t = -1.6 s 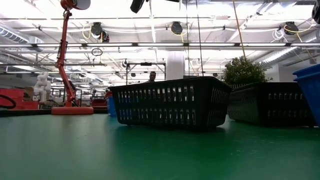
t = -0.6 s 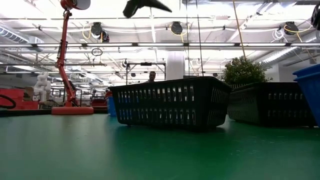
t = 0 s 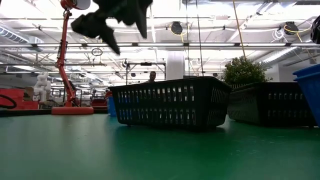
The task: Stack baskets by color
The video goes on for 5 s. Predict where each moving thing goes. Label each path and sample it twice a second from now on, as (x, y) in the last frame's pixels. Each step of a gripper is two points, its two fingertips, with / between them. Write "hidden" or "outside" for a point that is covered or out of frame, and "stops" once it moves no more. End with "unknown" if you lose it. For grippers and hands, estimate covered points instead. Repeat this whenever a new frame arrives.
black slotted plastic basket: (170, 103) (166, 99) (165, 89) (172, 57) (180, 26) (197, 9) (229, 16) (254, 22) (250, 31) (246, 40) (246, 39)
robot's left gripper: (119, 56)/(144, 41) (121, 89)/(149, 77) (125, 106)/(127, 106) (133, 78)/(134, 78) (151, 33)/(151, 32) (177, 17)/(178, 17) (207, 8)/(207, 7) (228, 31)/(228, 31) (219, 43)/(219, 42) (213, 48)/(214, 47) (212, 49)/(213, 48)
robot's right gripper: outside outside outside outside/(284, 3) (251, 6)/(251, 17) outside/(253, 1) outside outside outside/(251, 8) (238, 22)/(238, 30) (235, 44)/(237, 47)

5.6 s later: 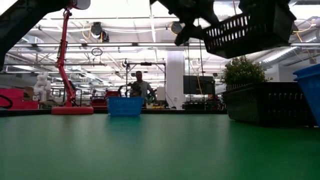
black slotted plastic basket: (249, 30) (252, 15) (254, 14) (262, 35) (268, 55) (268, 71) (268, 71) (268, 73) stops
robot's left gripper: (214, 39)/(221, 28) (187, 17)/(196, 1) (160, 26)/(166, 18) (160, 25)/(166, 17) (160, 26)/(166, 18) (162, 25)/(168, 16) (162, 24)/(168, 16) (162, 24)/(168, 16) (163, 26)/(170, 15) (173, 17)/(188, 2) (195, 20)/(213, 4)
robot's right gripper: (243, 47)/(243, 47) (253, 32)/(253, 33) (258, 31)/(258, 31) (271, 56)/(271, 56) (267, 67)/(268, 67) (267, 76)/(268, 76) (267, 85)/(272, 87) (276, 83)/(283, 85) (285, 65)/(291, 68) (308, 43)/(313, 46) (315, 42)/(318, 46)

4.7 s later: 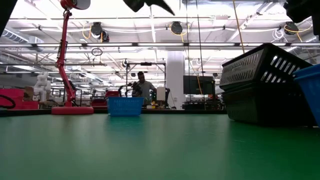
black slotted plastic basket: (268, 75) (268, 75) (268, 75) (269, 85) (270, 99) stops
robot's left gripper: (174, 16)/(191, 0) (207, 33)/(226, 17) (220, 60)/(239, 45) (229, 69)/(238, 63) (234, 64)/(236, 63) (178, 64)/(180, 63) (128, 79)/(138, 78) (121, 84)/(125, 83) (101, 96)/(108, 96) (105, 97)/(112, 97) (120, 100)/(123, 101)
robot's right gripper: (315, 41)/outside (313, 42)/(316, 46) (307, 44)/(309, 48) (305, 45)/(307, 48) (303, 45)/(305, 48) (307, 44)/(308, 48) (305, 48)/(310, 51) (285, 43)/(290, 48) (264, 38)/(269, 43) stops

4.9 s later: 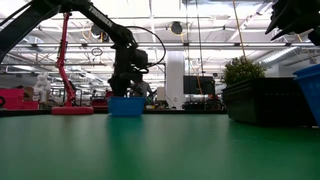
blue slotted plastic basket: (126, 107) (130, 107) (129, 107) (140, 91) (161, 66) (207, 18) (234, 8) (246, 11) (242, 20) (238, 29) (231, 34)
robot's left gripper: (119, 100)/(121, 100) (125, 101)/(126, 101) (124, 104)/(127, 104) (126, 91)/(126, 91) (145, 56)/(145, 56) (172, 19)/(173, 18) (210, 7)/(211, 7) (210, 8)/(210, 7) (210, 9)/(210, 9) (209, 14)/(209, 13) (212, 10)/(213, 8)
robot's right gripper: (265, 40)/(270, 44) (262, 35)/(267, 40) (263, 35)/(267, 40) (261, 35)/(265, 40) (242, 6)/(244, 12) outside outside outside (218, 3)/(214, 11) (211, 21)/(210, 25) (209, 24)/(209, 25)

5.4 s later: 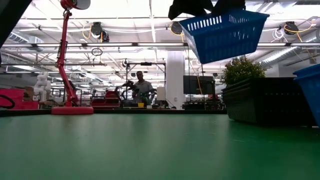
blue slotted plastic basket: (224, 35) (241, 7) hidden (313, 8) (313, 19) (315, 33) (316, 47) (315, 60) (314, 76) (314, 80) (314, 80)
robot's left gripper: (208, 15)/(211, 8) (189, 11)/outside (175, 18)/(182, 9) (175, 14)/(183, 5) (176, 11)/(184, 1) (176, 10)/outside (175, 11)/(184, 1) (175, 12)/(183, 3) (174, 13)/(181, 5) (158, 10)/(158, 9) (149, 16)/(149, 16)
robot's right gripper: (209, 25)/(209, 25) (220, 13)/(220, 13) outside outside outside outside outside outside outside outside (248, 3)/(248, 3)

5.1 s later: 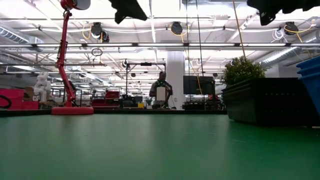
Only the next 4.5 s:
robot's left gripper: (147, 18)/(147, 18) (128, 32)/(128, 32) (132, 38)/(132, 38) (137, 30)/(137, 30) (138, 29)/(138, 29) (135, 20)/(135, 20) (132, 22)/(132, 22) (117, 37)/(117, 37) (84, 50)/(84, 50) (69, 39)/(69, 39)
robot's right gripper: (246, 7)/(246, 7) (249, 7)/(249, 7) (266, 16)/(266, 16) (266, 22)/(266, 22) (256, 30)/(256, 30) (250, 48)/(250, 48) (250, 54)/(250, 54) stops

